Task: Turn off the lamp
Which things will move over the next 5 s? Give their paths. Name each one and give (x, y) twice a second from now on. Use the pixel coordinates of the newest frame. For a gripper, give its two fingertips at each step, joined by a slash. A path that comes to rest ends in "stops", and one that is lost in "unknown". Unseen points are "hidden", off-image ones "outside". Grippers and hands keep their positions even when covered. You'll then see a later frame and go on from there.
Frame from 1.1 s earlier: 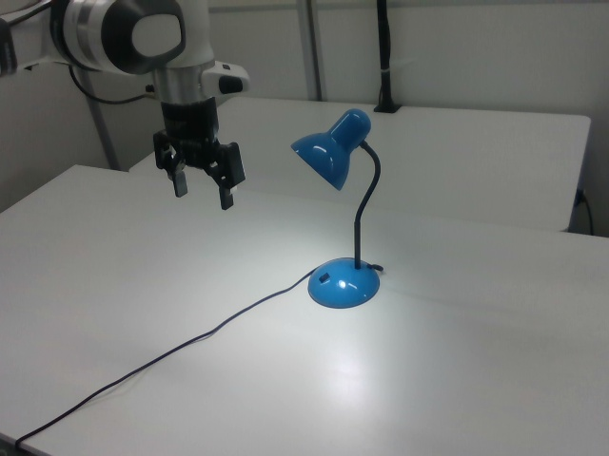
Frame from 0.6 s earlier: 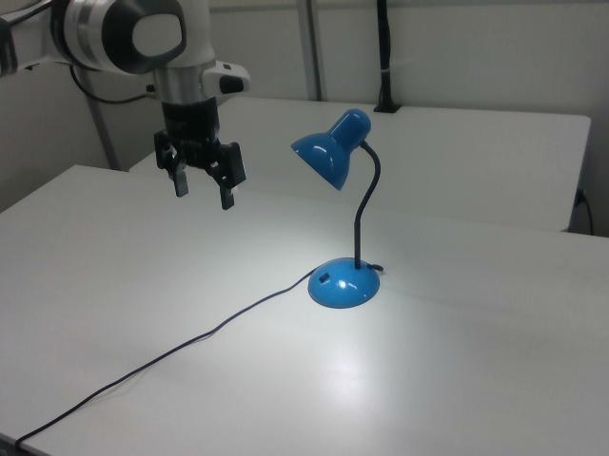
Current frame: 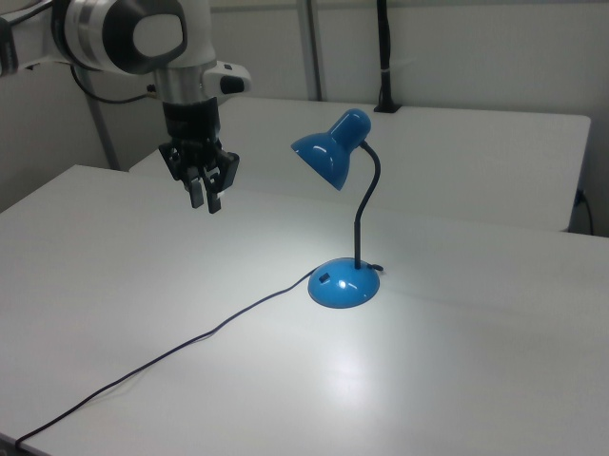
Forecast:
gripper: (217, 211)/(200, 206) (230, 229)/(230, 229) (282, 261)/(282, 260) (305, 264)/(305, 264) (313, 279)/(313, 279) (320, 275)/(320, 275) (325, 276)/(324, 276) (324, 277)/(323, 277) (321, 281)/(321, 280) (319, 285)/(319, 285) (291, 257)/(291, 256)

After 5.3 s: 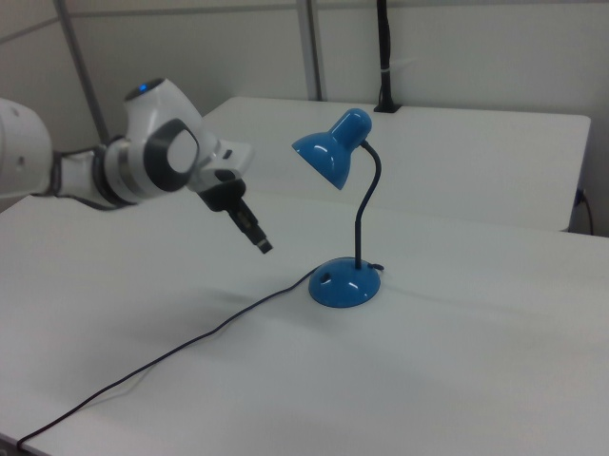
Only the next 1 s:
gripper: (265, 249)/(259, 240) (210, 221)/(180, 206) (233, 211)/(197, 198)

